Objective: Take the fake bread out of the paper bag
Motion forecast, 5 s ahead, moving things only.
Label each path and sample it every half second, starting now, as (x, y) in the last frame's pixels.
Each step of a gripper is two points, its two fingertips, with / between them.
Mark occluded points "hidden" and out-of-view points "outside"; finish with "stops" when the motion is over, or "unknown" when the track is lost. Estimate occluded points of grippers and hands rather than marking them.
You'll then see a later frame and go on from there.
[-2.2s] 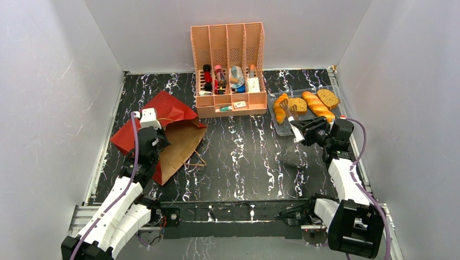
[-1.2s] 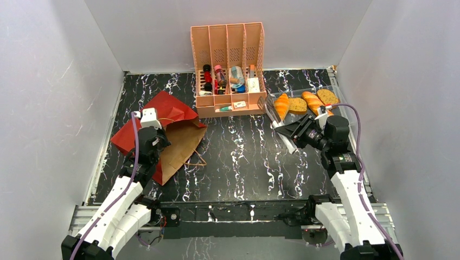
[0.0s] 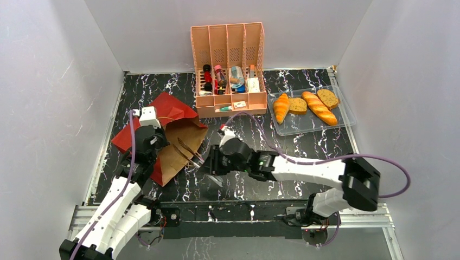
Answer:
metal tongs: (198, 163) (193, 159) (187, 155) (182, 153) (179, 149) (176, 147) (173, 146) (170, 147) (172, 148) (176, 150) (186, 158)
robot's right gripper: (201, 173)/(204, 173) (191, 168)/(196, 168) (185, 162)/(190, 162) (181, 157)/(186, 158) (177, 148)/(182, 148) (174, 146)/(179, 146) (170, 148)/(177, 148) (169, 152)/(178, 148) (175, 150)/(177, 149) (181, 152)/(183, 151) (188, 160)/(190, 159)

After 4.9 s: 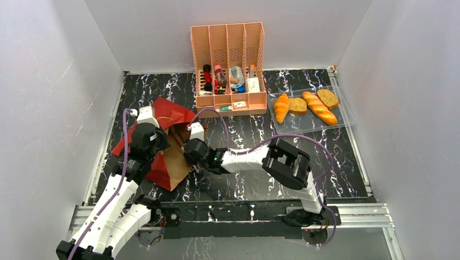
red paper bag: (160, 143) (157, 139) (159, 139) (173, 137) (188, 149) (193, 156) stops
metal tongs: (185, 153) (188, 171) (218, 165) (242, 145) (264, 122) (282, 116) (292, 118) (294, 121) (295, 124) stops
golden oval bread slice: hidden (168, 147) (203, 130) (236, 105) (268, 85) (290, 87) (304, 94) (307, 96) (309, 99) stops
robot's left gripper: (165, 134)/(165, 134) (164, 132)/(164, 132) (158, 127)/(158, 127) (158, 124)/(158, 124) (179, 133)/(179, 133) (183, 140)/(183, 140) stops
robot's right gripper: (186, 156)/(189, 155) (193, 180)/(196, 179) (226, 186)/(229, 185) (242, 159)/(245, 159) (261, 129)/(264, 130) (278, 124)/(280, 125) (288, 127)/(290, 129) (290, 127)/(291, 130) (291, 130)/(293, 132) (289, 133)/(292, 136) (289, 133)/(292, 137)

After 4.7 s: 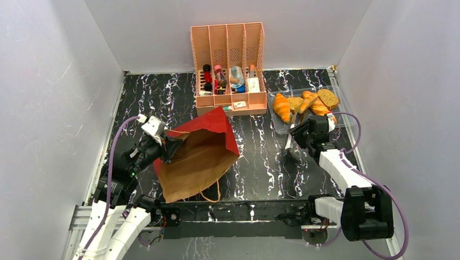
red paper bag: (195, 154) (196, 154) (196, 154) (196, 153) (187, 143) (176, 130) (179, 129) (185, 135) (189, 145) (189, 151) (188, 152)
metal tongs: (293, 127) (295, 128) (296, 129) (295, 128) (270, 118) (232, 127) (209, 149) (193, 166) (191, 170) (187, 175) (183, 177)
robot's left gripper: (183, 139)/(183, 139) (183, 140)/(183, 140) (183, 140)/(183, 140) (182, 140)/(182, 140) (174, 132)/(174, 132) (150, 119)/(150, 119) (159, 116)/(159, 116) (171, 127)/(171, 127) (178, 134)/(178, 134) (181, 138)/(181, 138) (181, 139)/(181, 139)
robot's right gripper: (289, 133)/(292, 137) (289, 133)/(292, 137) (291, 135)/(294, 138) (293, 135)/(296, 138) (264, 123)/(266, 124) (232, 131)/(235, 131) (209, 169)/(213, 167) (196, 185)/(200, 183) (193, 180)/(197, 179) (191, 185)/(195, 185) (183, 184)/(189, 183)

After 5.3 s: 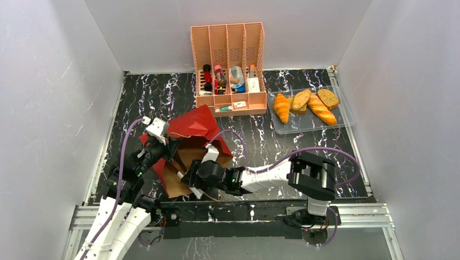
robot's right gripper: (184, 182)/(189, 182) (181, 182)/(187, 182) (175, 173)/(182, 173) (178, 181)/(190, 176) (184, 183)/(195, 177) (178, 181)/(188, 175) (179, 180)/(181, 178) (186, 181)/(189, 180) (185, 175)/(187, 175) (175, 172)/(178, 172) (180, 174)/(184, 175)

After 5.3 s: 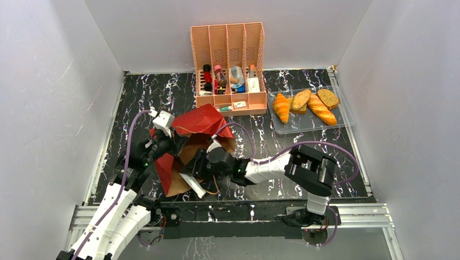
metal tongs: (183, 175) (182, 173) (182, 171) (183, 170) (183, 170) (185, 180) (186, 180) (188, 180) (186, 177) (186, 175) (197, 181)
robot's right gripper: (182, 174)/(186, 175) (183, 173)/(188, 175) (181, 168)/(186, 170) (185, 168)/(190, 170) (184, 166)/(191, 168) (181, 163)/(188, 165) (183, 174)/(193, 173) (183, 185)/(194, 181) (179, 177)/(187, 174) (184, 174)/(185, 174) (196, 181)/(198, 181)

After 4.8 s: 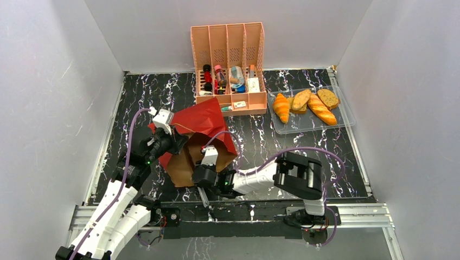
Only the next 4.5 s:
red paper bag: (194, 141) (192, 144) (190, 144) (190, 146) (190, 146) (189, 145) (188, 145) (188, 144) (184, 143) (181, 141)
metal tongs: (197, 178) (198, 187) (195, 191) (190, 187) (188, 182) (183, 179) (182, 177) (184, 177) (190, 181) (207, 174)
robot's left gripper: (188, 137)/(188, 137) (185, 135)/(185, 135) (185, 135)/(185, 135) (185, 136)/(185, 136) (186, 137)/(186, 137) (186, 137)/(186, 137) (182, 135)/(182, 135) (183, 136)/(183, 136) (180, 132)/(180, 132) (170, 125)/(170, 125)
robot's right gripper: (195, 178)/(196, 178) (196, 188)/(197, 187) (193, 192)/(197, 190) (186, 188)/(192, 185) (184, 183)/(190, 180) (179, 178)/(186, 175) (179, 173)/(182, 172) (185, 176)/(187, 175) (189, 193)/(193, 191) (215, 187)/(218, 186)

